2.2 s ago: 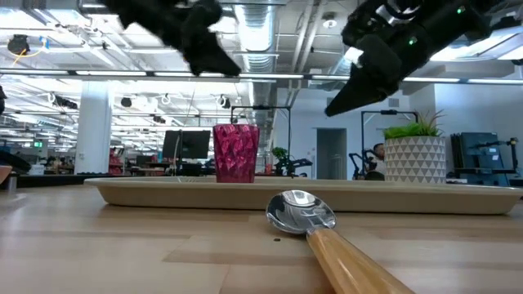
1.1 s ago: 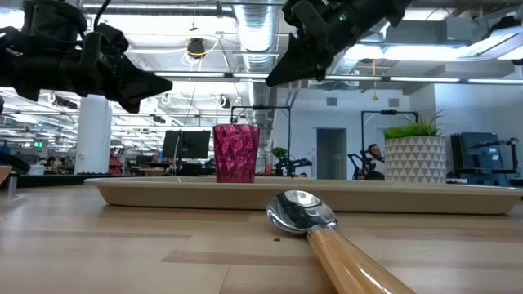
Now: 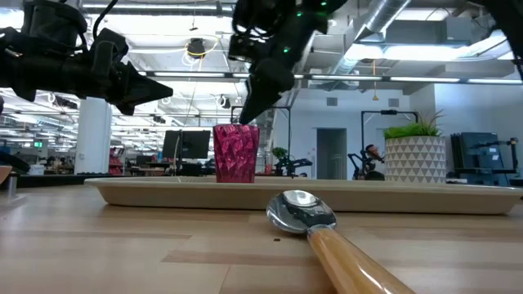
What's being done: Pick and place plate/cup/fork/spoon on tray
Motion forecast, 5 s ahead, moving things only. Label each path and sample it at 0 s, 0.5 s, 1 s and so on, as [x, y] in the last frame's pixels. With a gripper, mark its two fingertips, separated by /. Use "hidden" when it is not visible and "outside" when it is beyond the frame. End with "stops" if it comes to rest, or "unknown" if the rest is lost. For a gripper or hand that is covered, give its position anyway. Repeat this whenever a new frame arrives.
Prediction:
pink textured cup: [236, 157] [244, 156] [310, 125] [367, 151] [367, 158] [373, 159] stops
robot's left gripper: [173, 91]/[173, 91] [172, 93]/[172, 93] [172, 98]/[172, 98] [171, 100]/[171, 100] stops
robot's right gripper: [242, 123]/[241, 122] [250, 140]/[248, 139] [311, 106]/[310, 107] [364, 133]/[364, 133] [363, 137]/[364, 138] [368, 140]/[368, 141] [368, 140]/[369, 140] [365, 140]/[367, 140] [370, 140]/[372, 141] stops

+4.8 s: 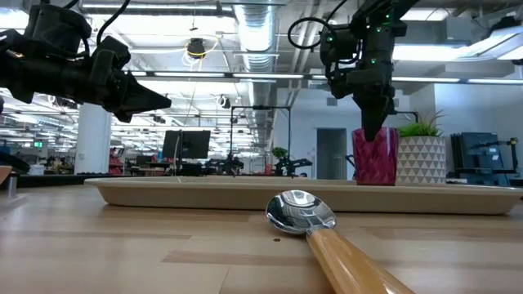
spoon with wooden handle: [335, 249] [335, 249] [335, 249] [335, 249] [335, 249] [335, 249] [327, 249] [298, 249] [283, 248] stops
robot's left gripper: [171, 103]/[171, 103] [171, 102]/[171, 102] [171, 102]/[171, 102] [170, 104]/[170, 104] [162, 111]/[162, 111] [150, 105]/[150, 105] [145, 103]/[145, 103] [141, 105]/[141, 105] [133, 105]/[133, 105] [134, 109]/[134, 109] [134, 110]/[134, 110]
robot's right gripper: [369, 139]/[371, 141] [368, 139]/[372, 141] [363, 125]/[367, 127] [360, 95]/[362, 98] [382, 85]/[384, 89] [309, 143]/[355, 166] [292, 224]/[352, 236] [263, 214]/[274, 216] [203, 162]/[218, 167] [220, 173]/[276, 188] [222, 194]/[274, 204]

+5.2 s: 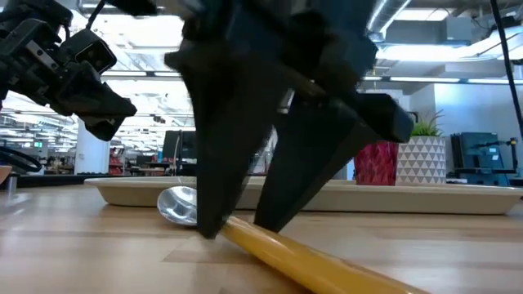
spoon with wooden handle: [284, 249] [328, 249] [252, 192] [195, 105] [190, 115] [191, 143] [189, 170] [195, 180] stops
robot's left gripper: [134, 110]/[134, 110] [133, 111]/[133, 111] [133, 111]/[133, 110] [149, 112]/[149, 112] [135, 103]/[135, 103] [127, 87]/[127, 87] [125, 86]/[125, 86] [123, 83]/[123, 83] stops
robot's right gripper: [220, 225]/[275, 229] [236, 247]/[257, 246] [204, 188]/[217, 191] [160, 107]/[172, 113] [185, 119]/[193, 122] [200, 142]/[206, 145] [193, 158]/[199, 161] [193, 181]/[199, 183] [194, 180]/[201, 183] [193, 179]/[202, 183] [191, 178]/[205, 185]

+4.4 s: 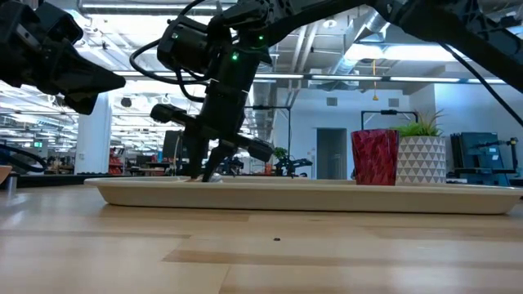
robot's left gripper: [123, 83]/[123, 83] [122, 83]/[122, 83] [116, 80]/[116, 80] [102, 73]/[102, 73] [90, 69]/[90, 69] [86, 68]/[86, 68] [75, 76]/[75, 76] [45, 96]/[45, 96] [15, 108]/[13, 107] [2, 158]/outside outside
robot's right gripper: [194, 179]/[202, 183] [191, 178]/[205, 184] [215, 170]/[228, 173] [218, 138]/[219, 138] [183, 109]/[183, 109] [153, 120]/[153, 120] [202, 110]/[202, 110] [285, 104]/[285, 104] [310, 76]/[310, 77] [305, 81]/[304, 82] [309, 77]/[308, 78]

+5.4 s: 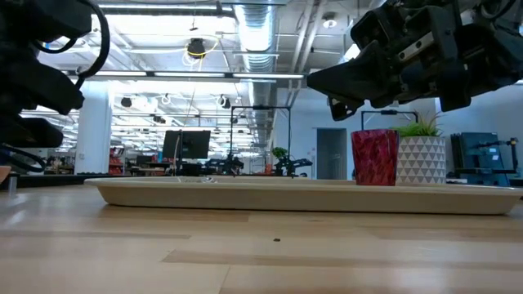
orange plate: [2, 174] [1, 114] [72, 58] [114, 65] [144, 87] [175, 108] [237, 114] [276, 131] [296, 159] [299, 174] [300, 180]
robot's left gripper: outside outside [43, 111]/[43, 111] [127, 132]/[127, 131] [137, 136]/[137, 136] [141, 133]/[141, 132] [166, 96]/[167, 85] [174, 75]/[172, 64] [172, 87]/[171, 83] [171, 78]/[170, 76] [171, 77]/[170, 75]
robot's right gripper: [309, 77]/[308, 78] [309, 77]/[308, 79] [306, 79]/[305, 82] [299, 55]/[296, 95] [264, 63]/[271, 106] [271, 103]/[275, 115] [290, 92]/[295, 102] [349, 140]/[352, 142] [363, 161]/[366, 162] [363, 183]/[370, 186] [358, 179]/[374, 185]

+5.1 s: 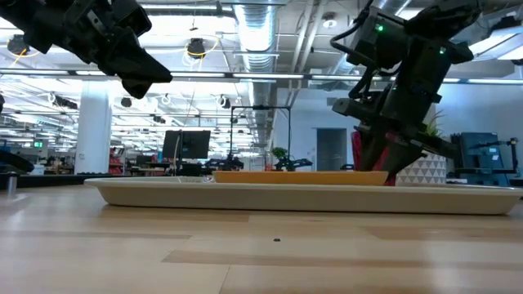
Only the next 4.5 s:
pink textured cup: [375, 159] [375, 159] [375, 159] [375, 159] [375, 159] [372, 159] [363, 159] [359, 159] stops
spoon with wooden handle: [196, 180] [196, 180] [196, 180] [196, 180] [196, 180] [192, 180] [179, 180] [170, 180] stops
orange plate: [300, 180] [296, 180] [293, 180] [293, 180] [293, 180] [289, 180] [277, 180] [270, 180] stops
beige tray: [304, 195] [304, 195] [304, 195] [304, 195] [303, 195] [299, 195] [284, 196] [275, 196] stops
robot's left gripper: [171, 77]/[170, 75] [171, 77]/[170, 75] [172, 90]/[171, 89] [115, 164]/[114, 163] [118, 176]/[119, 176] [120, 179]/[121, 178] [117, 179]/[118, 179] [112, 180]/[113, 180] [103, 183]/[104, 183] [112, 158]/[113, 157]
robot's right gripper: [358, 179]/[375, 186] [357, 177]/[376, 185] [363, 144]/[379, 153] [474, 154]/[475, 154] [459, 185]/[461, 185] [428, 196]/[429, 196] [419, 197]/[419, 197] [418, 197]/[419, 197] [420, 197]/[420, 197] [439, 184]/[440, 184]

